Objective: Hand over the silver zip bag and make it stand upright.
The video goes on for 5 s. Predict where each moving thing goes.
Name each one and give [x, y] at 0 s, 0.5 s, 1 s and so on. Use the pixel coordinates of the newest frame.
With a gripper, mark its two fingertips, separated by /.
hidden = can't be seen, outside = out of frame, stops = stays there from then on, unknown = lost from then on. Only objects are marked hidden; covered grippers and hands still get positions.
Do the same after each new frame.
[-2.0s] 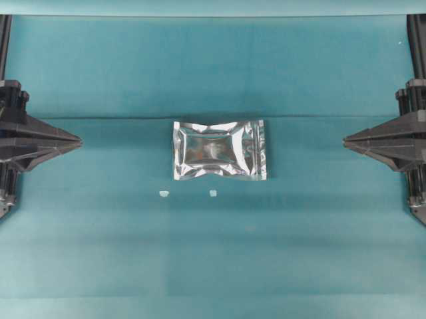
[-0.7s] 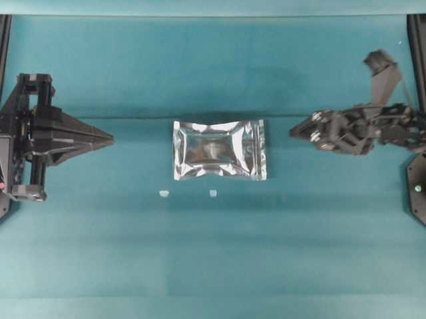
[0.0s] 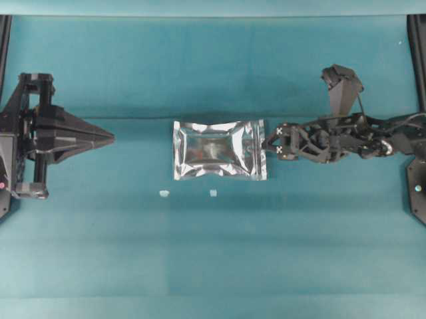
silver zip bag: [220, 150] [220, 150] [220, 150] [216, 151] [213, 152] [216, 158] [225, 166] [235, 175] [240, 179] [227, 179] [215, 178]
left gripper: [114, 136]/[114, 140] [114, 136]/[114, 140] [113, 136]/[113, 140] [112, 135]/[112, 139] [111, 134]/[111, 138] [111, 134]/[111, 138] [111, 134]/[111, 138] [111, 134]/[111, 138] [110, 135]/[110, 139] [108, 138]/[108, 142] [106, 142]/[106, 146]
right gripper: [262, 145]/[265, 147] [251, 145]/[256, 147] [244, 142]/[248, 146] [236, 143]/[240, 146] [236, 144]/[238, 146] [237, 148]/[238, 150] [240, 156]/[241, 158] [244, 163]/[244, 166] [240, 168]/[240, 171] [227, 168]/[227, 172] [214, 169]/[214, 173]

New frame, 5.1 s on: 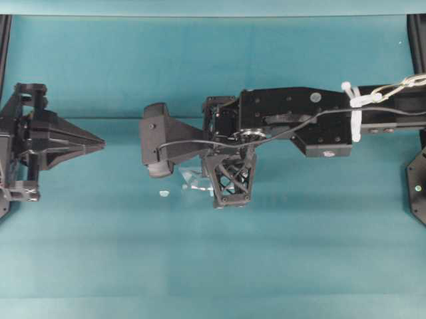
silver zip bag: [212, 178] [212, 178] [212, 179] [212, 177] [212, 177] [212, 177] [212, 175] [212, 173] [213, 171] stops
left gripper: [105, 142]/[105, 146] [123, 148]/[124, 169] [144, 152]/[146, 187] [179, 153]/[181, 188] [200, 156]/[203, 190] [214, 162]/[217, 187] [215, 168]/[218, 180] stops
right gripper: [211, 169]/[211, 173] [211, 171]/[211, 174] [210, 171]/[210, 174] [210, 169]/[210, 173] [211, 169]/[211, 173] [211, 169]/[211, 172] [211, 166]/[211, 170] [211, 160]/[211, 173] [211, 149]/[210, 181] [214, 139]/[213, 183] [234, 133]/[231, 179]

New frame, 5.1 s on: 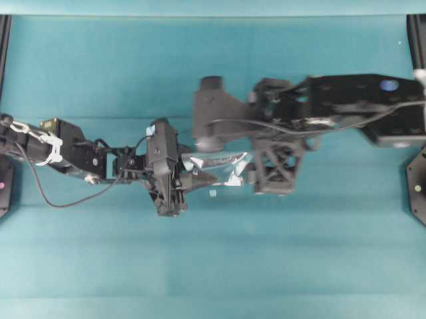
right gripper: [238, 132]/[236, 177] [263, 127]/[261, 174] [274, 128]/[271, 174] [281, 130]/[279, 174] [289, 132]/[286, 175] [288, 132]/[286, 176] [288, 133]/[286, 176] stops

